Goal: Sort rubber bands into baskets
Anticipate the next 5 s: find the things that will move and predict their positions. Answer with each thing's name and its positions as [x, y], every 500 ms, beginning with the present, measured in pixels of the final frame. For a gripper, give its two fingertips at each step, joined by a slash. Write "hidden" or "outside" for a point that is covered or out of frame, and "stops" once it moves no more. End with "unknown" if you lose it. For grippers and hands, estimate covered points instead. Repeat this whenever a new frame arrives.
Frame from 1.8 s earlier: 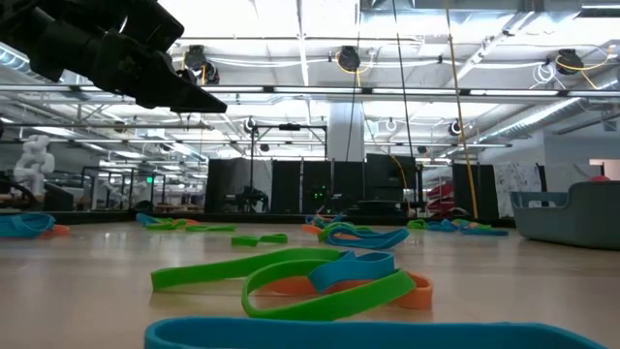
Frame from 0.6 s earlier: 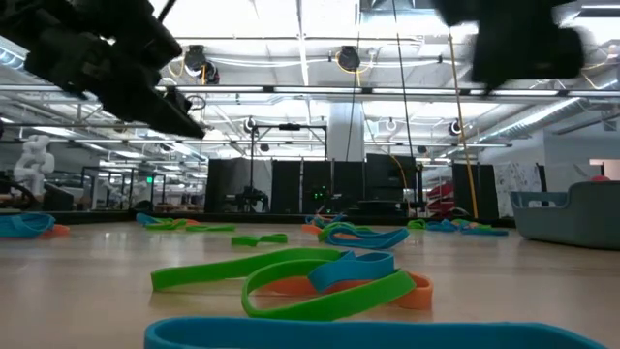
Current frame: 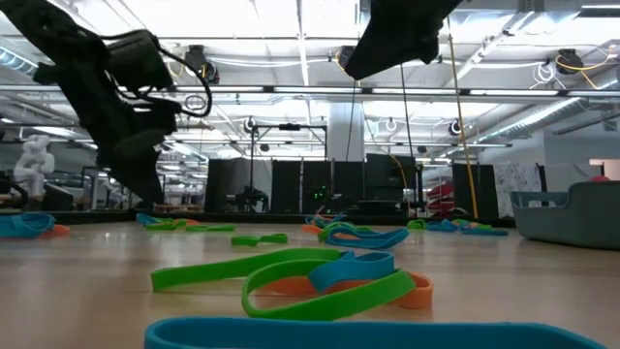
orange rubber band: [183, 223] [183, 223] [183, 223] [183, 223] [183, 223] [183, 223] [183, 223] [183, 223] [183, 223] [183, 223] [187, 200]
green rubber band: [174, 225] [174, 225] [174, 225] [174, 225] [174, 225] [174, 225] [174, 225] [174, 225] [174, 225] [174, 225] [187, 211]
robot's left gripper: [153, 202]/[160, 203] [150, 222]/[157, 223] [153, 226]/[159, 228] [157, 213]/[161, 216] [157, 218]/[155, 221] [162, 224]/[158, 229] [164, 221]/[165, 222] [168, 214]/[172, 214] [186, 208]/[192, 209] [190, 225]/[195, 227] [194, 223]/[194, 224]
robot's right gripper: [348, 74]/[353, 78] [346, 82]/[352, 84] [345, 81]/[352, 83] [344, 85]/[351, 87] [342, 99]/[348, 100] [333, 89]/[339, 91] stops

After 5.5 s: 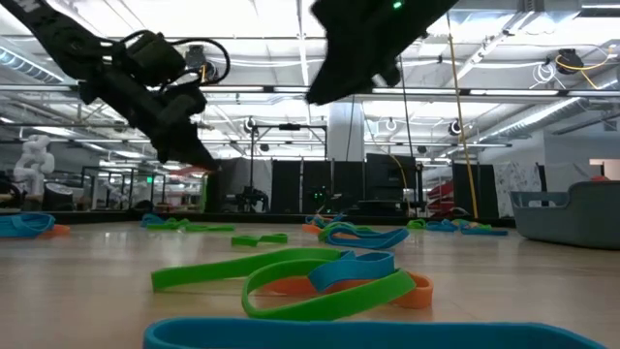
orange rubber band: [192, 172] [189, 172] hidden hidden [186, 173] [191, 172] [202, 165] [259, 132] hidden hidden hidden
green rubber band: [203, 194] [196, 188] hidden hidden [194, 226] stops
robot's left gripper: [213, 168]/[213, 168] [211, 163]/[211, 163] [209, 164]/[209, 164] [208, 165]/[208, 165] [208, 166]/[208, 166] [205, 170]/[207, 167] [198, 166]/[202, 159] [193, 137]/[195, 127] [204, 102]/[196, 87] [204, 96]/[196, 81] [206, 89]/[197, 74]
robot's right gripper: [307, 101]/[314, 103] [208, 119]/[216, 112] [176, 164]/[181, 153] [187, 175]/[190, 164] [191, 175]/[193, 164] [189, 162]/[189, 162] [202, 158]/[202, 158] [262, 123]/[262, 123] [395, 20]/[395, 20] outside outside

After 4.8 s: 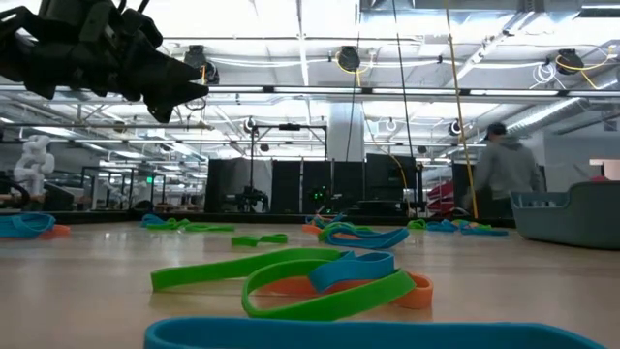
orange rubber band: [45, 231] [45, 231] [45, 231] [45, 231] [45, 231] [45, 231] [45, 231] [56, 221] [79, 192] [138, 101] [167, 62]
robot's left gripper: [206, 89]/[197, 74] [206, 96]/[198, 81] [205, 103]/[195, 88] [180, 111]/[163, 88] [95, 162]/[92, 150] [48, 205]/[42, 208] [51, 221]/[42, 226] [56, 229]/[55, 229] [92, 189]/[92, 189] [157, 84]/[157, 84] [195, 44]/[195, 44]
robot's right gripper: outside outside outside outside outside [375, 48]/[375, 52] [370, 40]/[369, 44] [369, 40]/[369, 45] [335, 42]/[339, 47] outside [203, 2]/[212, 10]

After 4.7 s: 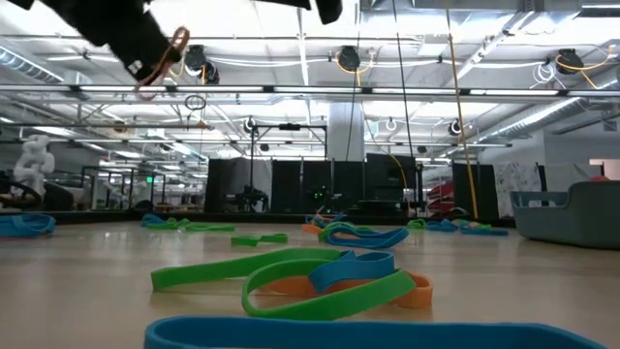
orange rubber band: [162, 64] [170, 61] [178, 58] [188, 68] [186, 71] [187, 65] [209, 43] [268, 12] hidden hidden hidden
robot's left gripper: [180, 55]/[180, 55] [194, 47]/[194, 47] [191, 43]/[191, 43] [193, 50]/[193, 50] [193, 50]/[193, 50] [196, 52]/[191, 44] [191, 59]/[172, 37] [187, 58]/[163, 39] [192, 57]/[165, 40] [194, 47]/[167, 29] [179, 54]/[145, 31]
robot's right gripper: outside [202, 16]/[211, 22] [205, 27]/[214, 31] [193, 20]/[200, 27] [199, 30]/[207, 36] [203, 35]/[203, 35] [220, 16]/[220, 17] outside outside outside outside

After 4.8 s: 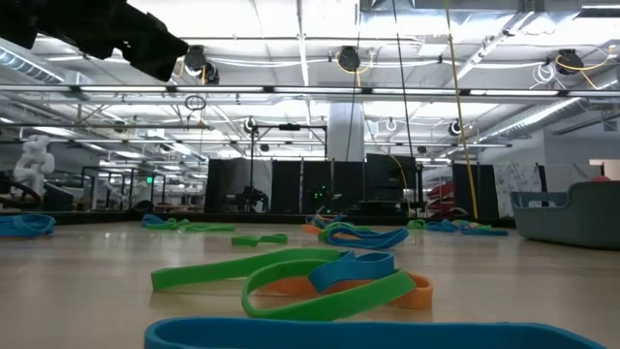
orange rubber band: [329, 232] [329, 232] [329, 232] [329, 232] [329, 232] [329, 232] [326, 228] [301, 200] [315, 107] [326, 66] hidden
green rubber band: [342, 232] [342, 232] [342, 232] [342, 232] [342, 232] [342, 232] [338, 229] [304, 212] [320, 145] [356, 231] [356, 231]
robot's left gripper: [184, 48]/[151, 27] [178, 55]/[144, 32] [165, 49]/[122, 22] [177, 101]/[138, 86] [180, 106]/[144, 93] [177, 111]/[141, 99] [177, 111]/[141, 100] [177, 112]/[140, 101] [172, 119]/[136, 109] stops
robot's right gripper: outside outside outside [387, 90]/[398, 108] [297, 182]/[308, 183] [303, 229]/[312, 225] [305, 235]/[308, 234] [268, 183]/[268, 183] [294, 90]/[294, 90] [302, 48]/[302, 48] outside

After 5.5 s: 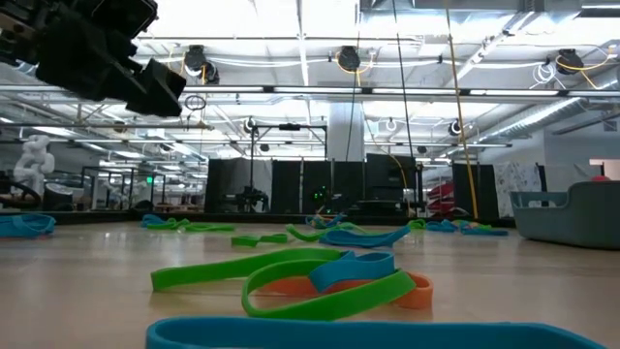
orange rubber band: [324, 220] [324, 220] [324, 220] [324, 220] [324, 220] [324, 220] [324, 220] [324, 220] [324, 220] [324, 220] [308, 182]
robot's left gripper: [178, 109]/[143, 96] [182, 100]/[146, 86] [178, 100]/[141, 85] [178, 100]/[141, 85] [182, 99]/[145, 88] [223, 107]/[211, 104] [218, 124]/[209, 119] [210, 135]/[198, 129] stops
robot's right gripper: outside outside outside outside outside [366, 134]/[373, 138] [318, 169]/[327, 172] [310, 215]/[320, 219] [312, 215]/[320, 218] [321, 220]/[322, 220] [288, 172]/[289, 172]

